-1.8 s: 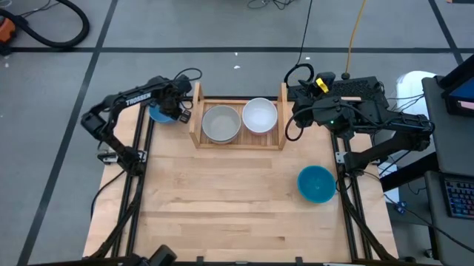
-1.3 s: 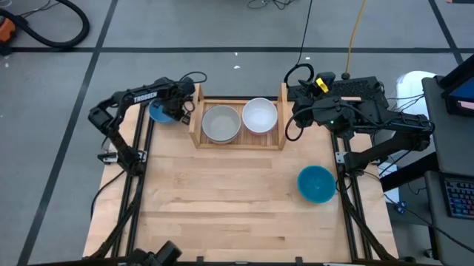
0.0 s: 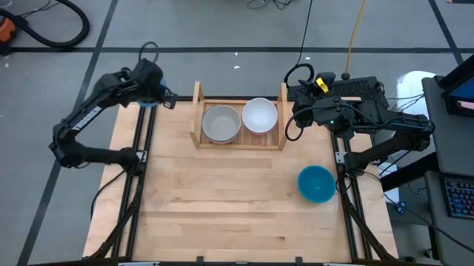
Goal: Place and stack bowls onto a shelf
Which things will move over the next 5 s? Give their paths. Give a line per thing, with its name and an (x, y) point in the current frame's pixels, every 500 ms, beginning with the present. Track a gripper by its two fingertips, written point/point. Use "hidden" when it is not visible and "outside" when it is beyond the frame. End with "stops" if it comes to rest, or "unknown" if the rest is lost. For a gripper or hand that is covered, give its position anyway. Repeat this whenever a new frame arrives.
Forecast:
light blue bowl: (150, 90) (184, 62) (229, 77) (253, 103) (259, 112) stops
robot's left gripper: (164, 94)/(164, 94) (195, 76)/(195, 77) (237, 94)/(237, 94) (257, 120)/(258, 120) (261, 128)/(261, 128) (260, 131)/(260, 131) (259, 127)/(260, 129) (264, 122)/(265, 125) (269, 113)/(269, 116) (251, 96)/(252, 99) (226, 84)/(227, 87)
robot's right gripper: (296, 91)/(300, 81) (304, 85)/(311, 76) (319, 81)/(327, 71) (321, 81)/(330, 72) (321, 82)/(330, 72) (321, 82)/(330, 72) (321, 82)/(330, 72) (321, 82)/(330, 72) (308, 102)/(313, 92) (317, 144)/(318, 134) (320, 164)/(319, 155)

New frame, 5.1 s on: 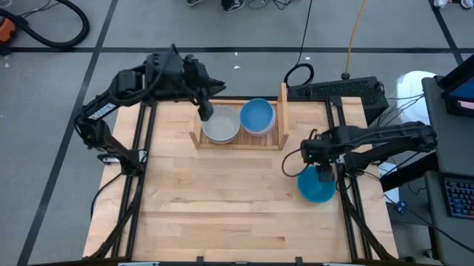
teal bowl: (316, 184) (316, 184) (316, 184) (312, 188) (290, 176) (258, 148) (234, 133) (225, 121) (226, 122) (222, 124) (220, 124)
robot's left gripper: (224, 83)/(226, 86) (223, 86)/(224, 89) (222, 86)/(223, 89) (222, 86)/(223, 89) (221, 88)/(222, 91) (221, 88)/(222, 92) (214, 81)/(215, 84) (208, 78)/(210, 81) (207, 76)/(209, 79) (207, 78)/(208, 80) (203, 84)/(205, 87)
robot's right gripper: (318, 169)/(317, 160) (312, 171)/(311, 162) (308, 173)/(307, 165) (304, 171)/(304, 171) (288, 158)/(288, 158) (263, 126)/(263, 126) (235, 113)/(235, 113) (227, 102)/(227, 101) (224, 102)/(224, 101) (219, 109)/(218, 102) (238, 96)/(237, 90)

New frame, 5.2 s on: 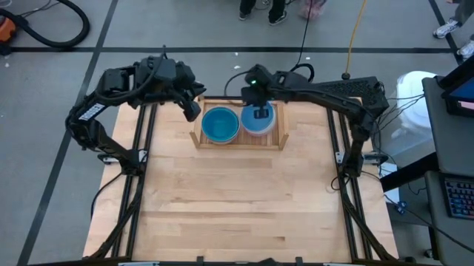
robot's left gripper: (204, 87)/(206, 90) (229, 103)/(230, 106) (261, 113)/(262, 116) (270, 114)/(271, 116) (271, 119)/(272, 121) (270, 121)/(272, 123) (272, 121)/(273, 123) (270, 127)/(271, 129) (268, 106)/(269, 108) (242, 81)/(243, 84) (211, 78)/(212, 81)
robot's right gripper: (249, 97)/(249, 91) (276, 77)/(278, 70) (298, 73)/(301, 66) (301, 76)/(304, 69) (301, 76)/(304, 69) (301, 76)/(304, 69) (301, 76)/(304, 69) (301, 76)/(304, 69) (303, 75)/(306, 68) (318, 70)/(321, 62) (335, 67)/(340, 59)

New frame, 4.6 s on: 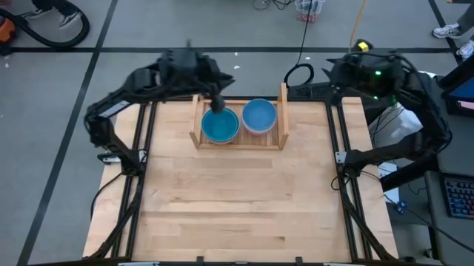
robot's left gripper: (234, 78)/(236, 81) (207, 79)/(208, 82) (174, 83)/(176, 86) (144, 91)/(145, 94) (121, 93)/(122, 96) (104, 99)/(105, 102) (100, 111)/(101, 114) (107, 120)/(107, 123) (114, 125)/(114, 128) (126, 128)/(126, 130) (145, 125)/(146, 128)
robot's right gripper: (321, 68)/(325, 61) (338, 66)/(343, 59) (353, 65)/(359, 58) (372, 71)/(378, 64) (383, 76)/(389, 70) (383, 84)/(389, 79) (389, 87)/(395, 81) (388, 97)/(393, 91) (386, 103)/(390, 99) (377, 111)/(381, 106) (353, 111)/(357, 106)

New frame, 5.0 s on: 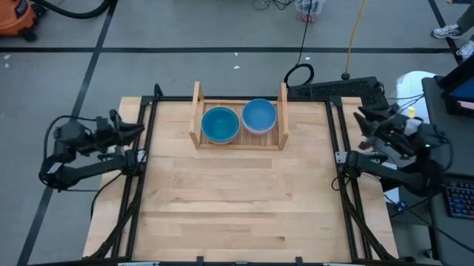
robot's left gripper: (145, 125)/(146, 128) (163, 127)/(163, 130) (175, 132)/(175, 135) (182, 138)/(182, 140) stops
robot's right gripper: (353, 111)/(357, 106) (335, 111)/(339, 106) (320, 119)/(323, 114) (309, 123)/(312, 118) (305, 126)/(308, 122) (301, 131)/(303, 127) stops

